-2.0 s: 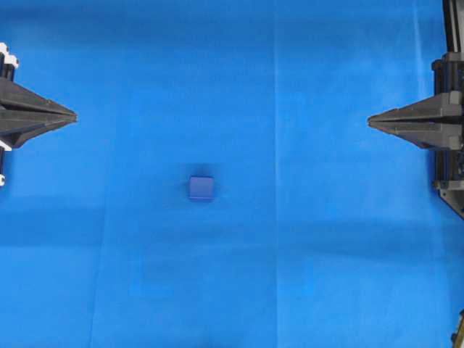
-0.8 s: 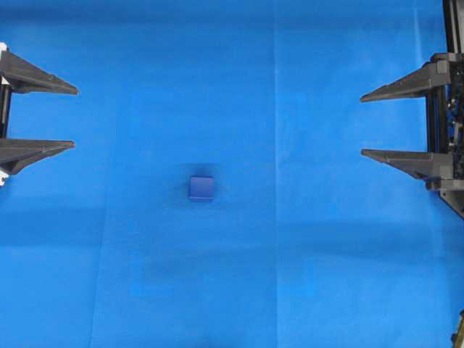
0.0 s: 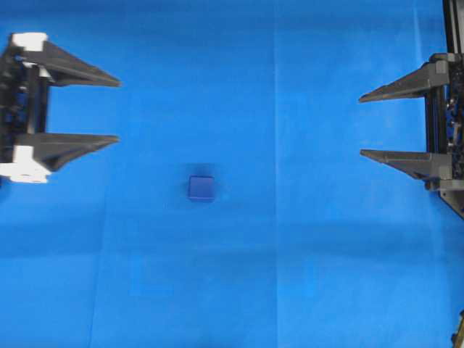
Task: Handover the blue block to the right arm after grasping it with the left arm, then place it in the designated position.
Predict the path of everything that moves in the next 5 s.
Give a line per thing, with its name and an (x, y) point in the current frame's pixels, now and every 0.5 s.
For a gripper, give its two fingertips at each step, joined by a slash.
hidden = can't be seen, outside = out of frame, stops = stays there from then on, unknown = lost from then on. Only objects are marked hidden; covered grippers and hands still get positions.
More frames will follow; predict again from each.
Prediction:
robot's left gripper: (124, 77)/(118, 147) (198, 87)/(196, 154) (211, 103)/(210, 165) (202, 129)/(199, 192) (205, 140)/(203, 202) (206, 140)/(203, 202) (205, 141)/(203, 202) (206, 141)/(204, 203) (210, 153)/(209, 209) (212, 168)/(212, 218) (208, 174)/(208, 222)
robot's right gripper: (370, 159)/(364, 92) (369, 159)/(363, 92) (369, 158)/(363, 91) (369, 158)/(363, 91) (368, 158)/(362, 92) (366, 159)/(361, 92) (366, 159)/(360, 93) (366, 159)/(360, 93) (364, 159)/(359, 93) (362, 160)/(357, 94) (358, 160)/(353, 96)

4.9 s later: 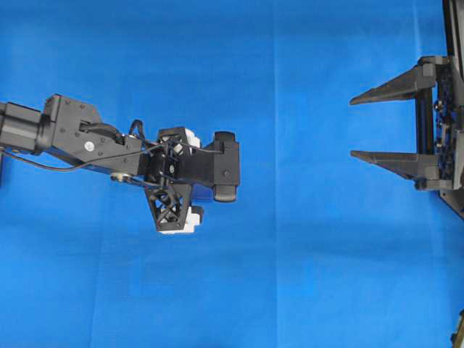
blue block: (202, 188) (202, 188) (202, 188) (199, 184) (197, 181) (192, 172) (190, 169) (189, 167) (193, 166) (197, 158) (179, 142)
robot's left gripper: (207, 173)/(207, 221) (207, 176)/(207, 222) (207, 187)/(207, 211) (199, 185)/(199, 209) (201, 174)/(201, 202) (198, 162)/(197, 194) (196, 159)/(195, 191) (195, 158)/(195, 190) (199, 157)/(198, 190) (211, 148)/(208, 183) (184, 123)/(179, 162)

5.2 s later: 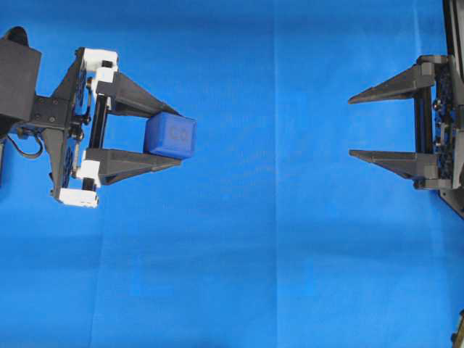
robot's right gripper: (357, 160)/(352, 95) (365, 161)/(366, 86) (364, 167)/(380, 117) (362, 172)/(379, 129) (362, 172)/(379, 129) (361, 172)/(379, 130) (321, 172)/(328, 129) (230, 175)/(221, 131) (174, 176)/(156, 134) (163, 171)/(142, 131) (158, 153)/(145, 130)

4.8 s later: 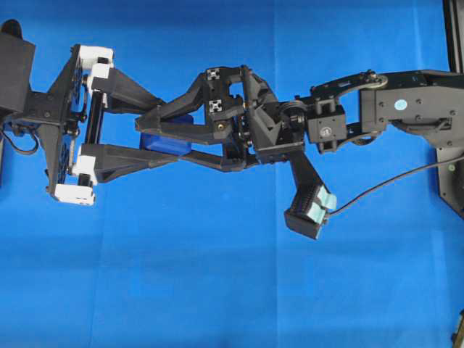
blue block: (167, 133) (166, 133) (166, 131) (210, 128) (254, 125) (282, 120) (287, 114) (292, 107) (295, 104) (295, 104) (298, 109)
robot's left gripper: (179, 118)/(173, 157) (178, 117)/(173, 156) (180, 101)/(170, 174) (173, 99)/(164, 172) (170, 97)/(160, 170) stops
robot's right gripper: (158, 154)/(145, 131) (158, 153)/(145, 130) (158, 151)/(145, 127) (201, 151)/(192, 126) (267, 140)/(265, 112) (269, 144)/(265, 104) (282, 137)/(278, 90) (281, 131)/(279, 88) (281, 130)/(279, 87) (281, 130)/(280, 87) (282, 135)/(281, 93)

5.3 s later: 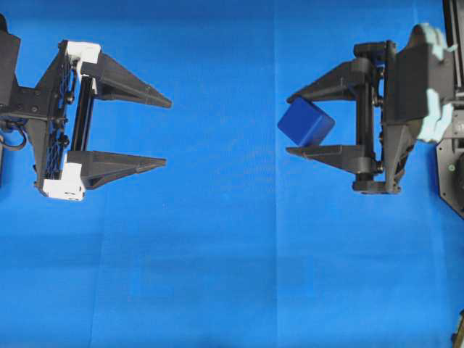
blue block: (306, 123) (312, 131) (312, 131) (278, 148) (232, 168) (209, 182) (201, 192) (206, 194) (215, 193) stops
robot's right gripper: (290, 147)/(292, 108) (296, 154)/(298, 117) (295, 155)/(298, 117) (267, 173)/(269, 138) (215, 190)/(218, 159) (191, 209)/(192, 180) (188, 218)/(190, 192) (188, 216)/(191, 186) (187, 220)/(191, 183) (197, 204)/(203, 163) (240, 173)/(246, 126)

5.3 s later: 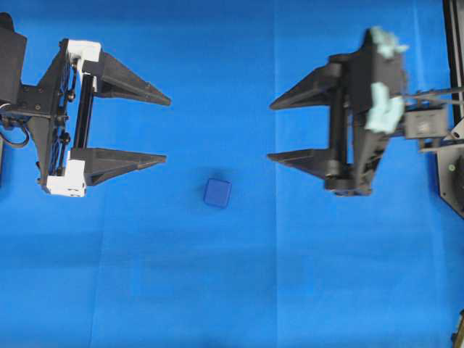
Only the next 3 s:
robot's right gripper: (268, 160)/(273, 110) (288, 152)/(292, 100) (291, 155)/(290, 100) (290, 151)/(290, 96) stops

